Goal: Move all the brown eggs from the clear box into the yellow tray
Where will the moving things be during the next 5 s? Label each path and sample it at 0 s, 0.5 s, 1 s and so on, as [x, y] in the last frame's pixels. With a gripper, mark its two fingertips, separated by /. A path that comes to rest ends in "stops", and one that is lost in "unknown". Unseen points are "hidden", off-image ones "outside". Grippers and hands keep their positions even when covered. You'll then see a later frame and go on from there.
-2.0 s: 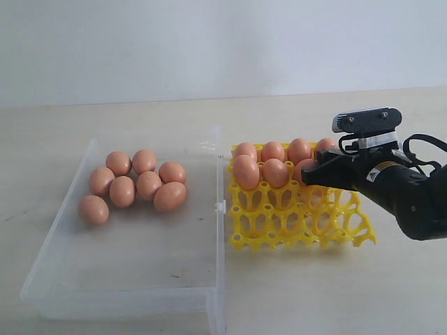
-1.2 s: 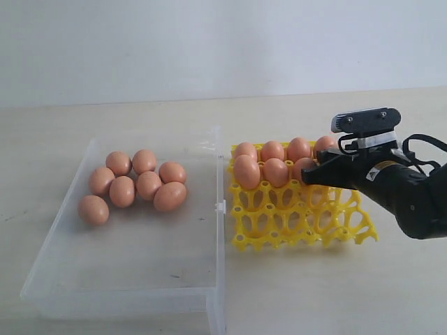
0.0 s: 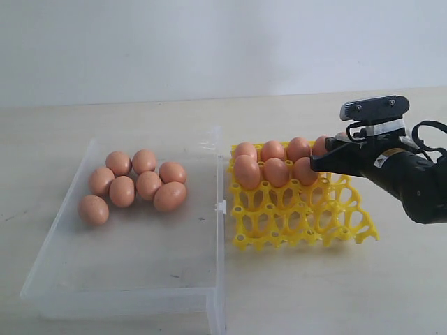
robot's right gripper: [328, 145]/[356, 140] [328, 145]/[356, 141] [332, 145]/[360, 141] [332, 156]/[360, 153] [330, 153]/[357, 149] [330, 147]/[359, 143] [331, 147]/[359, 144] [325, 149]/[359, 146] [331, 126]/[367, 123] [291, 121]/[322, 117] [163, 157]/[163, 157]

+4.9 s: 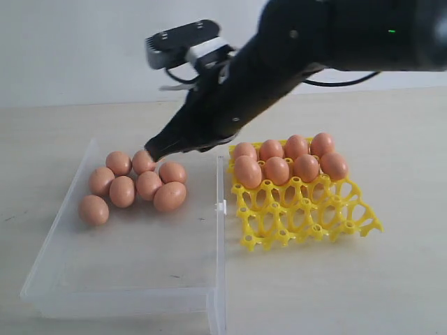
brown egg: [170, 197] [170, 197] [170, 197] [170, 197] [170, 197] [172, 206] [168, 217] [203, 156] [238, 96] [245, 118] [252, 141]
robot's right gripper: [184, 146]/[187, 144] [165, 183]/[165, 182] [159, 198]/[165, 177] [158, 197]/[165, 168] [157, 202]/[166, 165] [160, 221]/[168, 194] [152, 232]/[164, 206] [106, 151]/[126, 125] [212, 103]/[243, 85] [249, 117]/[278, 107] [242, 144]/[270, 134]

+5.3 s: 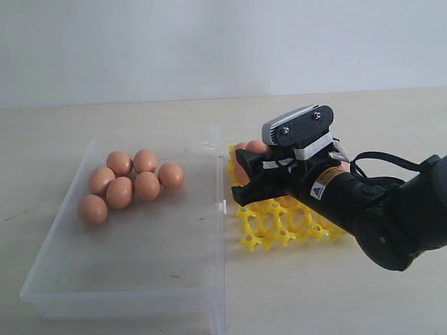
brown egg: [256, 154] [256, 160] [255, 167] [254, 178] [255, 182] [256, 189] [257, 195] stops
robot's right gripper: [238, 154]/[265, 141] [238, 162]/[265, 146] [238, 172]/[263, 155] [236, 179]/[261, 161] [236, 181]/[261, 163] [234, 172]/[261, 154] [234, 126]/[265, 109] [209, 112]/[218, 108] [137, 163]/[137, 163] [98, 190]/[117, 175] [125, 181]/[149, 169]

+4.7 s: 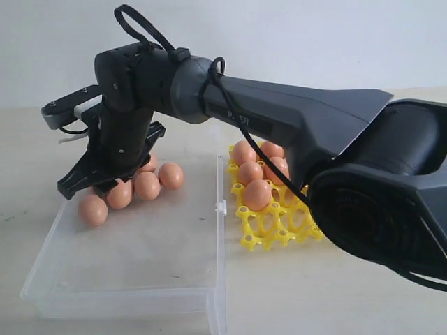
brown egg: [147, 186] [147, 186] [143, 184] [145, 185] hidden hidden hidden [300, 138] [298, 144] hidden hidden
brown egg: [93, 210] [93, 210] [91, 212] [98, 232] [101, 244] [115, 234] [113, 236] [112, 238] [108, 239] [105, 239] [104, 239]
brown egg: [119, 193] [119, 193] [118, 197] [114, 211] [100, 219] [88, 221] stops
brown egg: [171, 176] [171, 176] [168, 177] [185, 176] [186, 173] [178, 167] [175, 163] [172, 159] stops
robot's right gripper: [99, 193]/[123, 177] [131, 181]/[155, 169] [127, 181]/[151, 171] [131, 200]/[161, 186] [136, 198]/[163, 185] [90, 159]/[121, 144] [186, 112]/[222, 98] [282, 152]/[316, 142] [283, 147]/[316, 139] [280, 170]/[312, 163] [275, 176]/[305, 169]

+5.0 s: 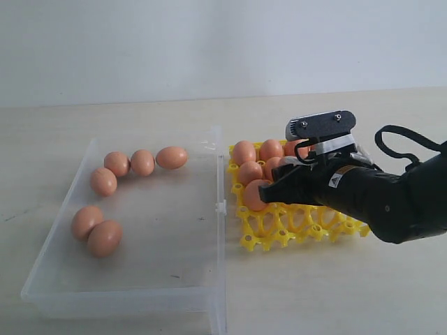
robot's right gripper: [275, 176]/[305, 169] [271, 173]/[301, 166] [270, 174]/[300, 166] [267, 182]/[302, 173] [267, 180]/[303, 173] [281, 173]/[290, 171] [270, 174]/[300, 169] [268, 176]/[302, 170] [265, 181]/[299, 174] [279, 171]/[280, 171] [280, 153]/[281, 153]

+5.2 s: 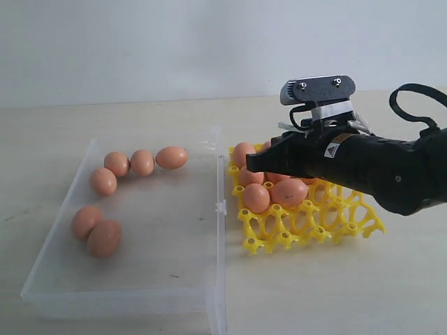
brown egg: [104, 239] [104, 239] [104, 239] [104, 239] [104, 242] [104, 245] [103, 248] [103, 250] [100, 248] [120, 240] [127, 237]
robot's right gripper: [275, 145]/[276, 145] [234, 152]/[249, 146] [149, 210]/[177, 191] [90, 217]/[123, 205] [67, 212]/[102, 211] [85, 221]/[119, 217] [88, 236]/[122, 232] [91, 245]/[126, 239] [85, 241]/[120, 236] [102, 253]/[145, 242] [105, 246]/[146, 233]

